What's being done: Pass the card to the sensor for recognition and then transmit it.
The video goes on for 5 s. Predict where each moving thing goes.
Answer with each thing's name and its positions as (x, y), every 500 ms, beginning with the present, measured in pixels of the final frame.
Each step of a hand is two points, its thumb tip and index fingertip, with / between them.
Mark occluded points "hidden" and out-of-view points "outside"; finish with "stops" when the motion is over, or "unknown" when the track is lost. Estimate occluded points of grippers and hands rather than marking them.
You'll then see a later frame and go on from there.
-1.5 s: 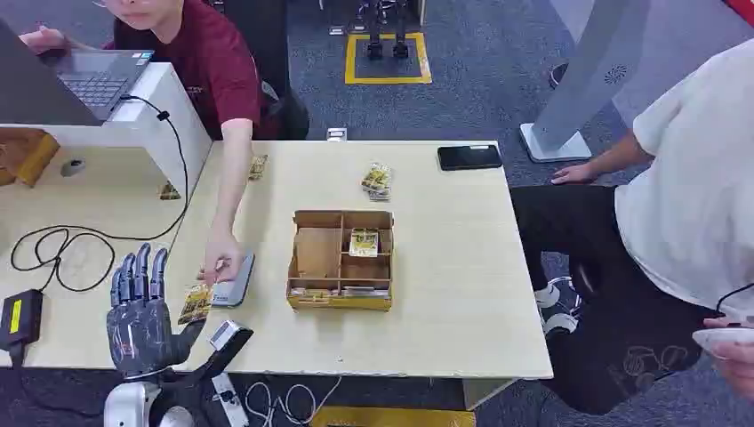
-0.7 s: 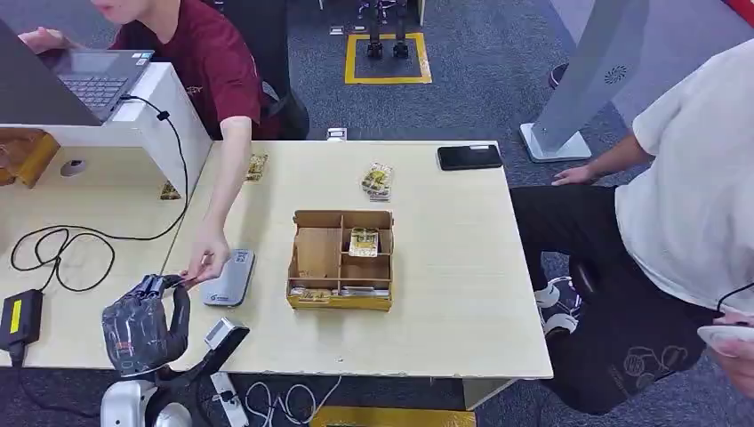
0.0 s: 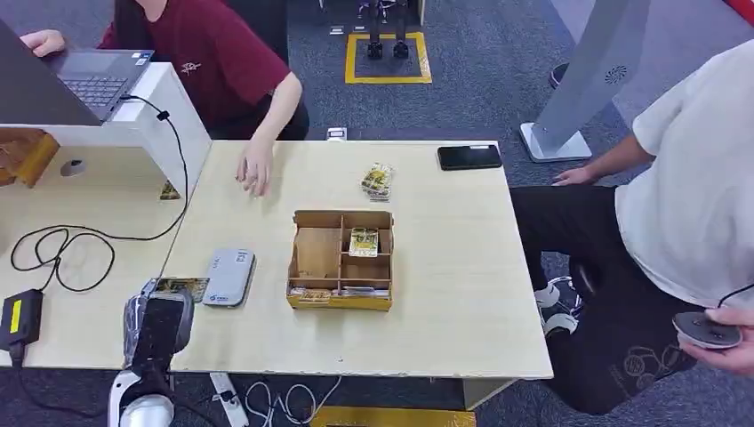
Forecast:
yellow printed card: (183, 289) (197, 283) (211, 276) (219, 269) (207, 266) (198, 271) (203, 273) (202, 259) (139, 217) (147, 208) (155, 200)
white handheld controller: (707, 330) (661, 311) (615, 292) (583, 292) (567, 308) (564, 313) (565, 303) (575, 273) (557, 257) (550, 244) (544, 232)
robot hand: (172, 294)/(159, 281) (185, 287)/(173, 274) (199, 281)/(187, 268) (207, 273)/(197, 260) (200, 270)/(192, 257) (193, 274)/(188, 262) (197, 278)/(187, 265) (196, 266)/(185, 252) (134, 224)/(117, 210) (141, 216)/(125, 201) (149, 209)/(133, 192)
right hand of person in red: (239, 178)/(246, 190) (239, 174)/(246, 183) (239, 169)/(245, 176) (235, 162)/(246, 167) (233, 164)/(244, 174) (229, 162)/(240, 176) (227, 158)/(239, 163) (234, 156)/(240, 164) (231, 161)/(239, 180) (211, 170)/(219, 184) (192, 178)/(199, 189)
right hand of person in white: (707, 314)/(680, 341) (661, 295)/(638, 323) (615, 276)/(595, 306) (582, 276)/(564, 304) (566, 294)/(551, 323) (561, 302)/(548, 330) (560, 292)/(547, 319) (571, 255)/(553, 283) (546, 241)/(532, 267) (541, 228)/(525, 254) (535, 216)/(518, 240)

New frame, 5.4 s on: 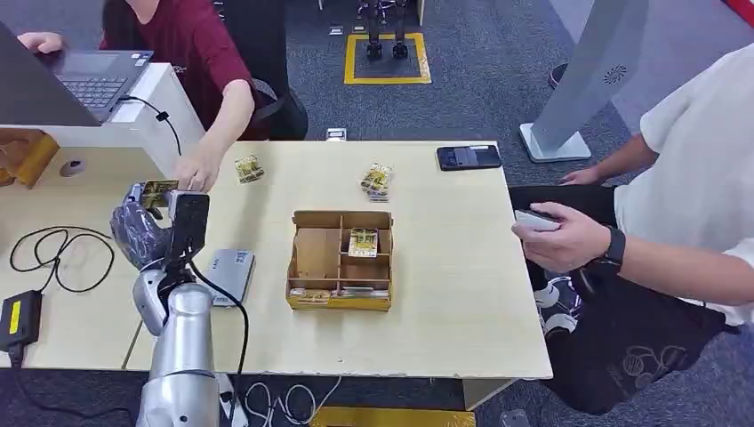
yellow printed card: (161, 193) (226, 172) (249, 164) (245, 162) (246, 165) (247, 168) (253, 165) stops
white handheld controller: (538, 222) (629, 217) (693, 228) (696, 225) (666, 232) (636, 238) (624, 247) (621, 252) (623, 254) (624, 256) (709, 200)
robot hand: (155, 203)/(139, 185) (223, 205)/(154, 165) (280, 261)/(240, 193) (289, 306)/(275, 239) (311, 321)/(310, 261) (333, 337)/(345, 283) (326, 317)/(331, 261) (323, 315)/(324, 258) (318, 308)/(320, 273) (313, 302)/(316, 287) (307, 284)/(309, 272)
right hand of person in red: (177, 185)/(183, 192) (226, 164)/(234, 168) (245, 157)/(252, 162) (244, 152)/(257, 166) (239, 157)/(251, 170) (234, 162)/(245, 175) (238, 162)/(246, 175) (236, 160)/(244, 172) (237, 163)/(243, 173) (238, 166)/(243, 173) (236, 172)/(243, 178)
right hand of person in white: (531, 206)/(512, 229) (646, 211)/(597, 208) (661, 215)/(664, 242) (668, 213)/(672, 238) (640, 224)/(646, 247) (611, 234)/(621, 255) (608, 245)/(613, 263) (601, 252)/(609, 270) (604, 256)/(610, 272) (606, 259)/(611, 273) (692, 206)/(681, 222)

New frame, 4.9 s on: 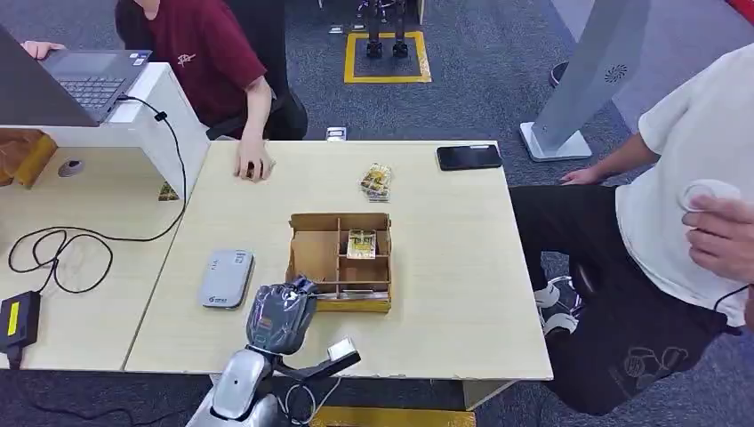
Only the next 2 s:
yellow printed card: (312, 295) (296, 222) (216, 174) (188, 168) (209, 162)
white handheld controller: (710, 197) (702, 213) (633, 233) (620, 239) (638, 317)
robot hand: (311, 298)/(313, 287) (290, 225)/(292, 213) (213, 180)/(213, 168) (184, 173)/(182, 161) (192, 182)/(170, 148)
right hand of person in red: (236, 172)/(243, 178) (238, 173)/(245, 179) (214, 142)/(216, 152) (194, 155)/(193, 169) (209, 154)/(204, 165)
right hand of person in white: (693, 202)/(683, 218) (687, 222)/(673, 235) (624, 243)/(613, 252) (610, 250)/(602, 259) (618, 299)/(633, 330)

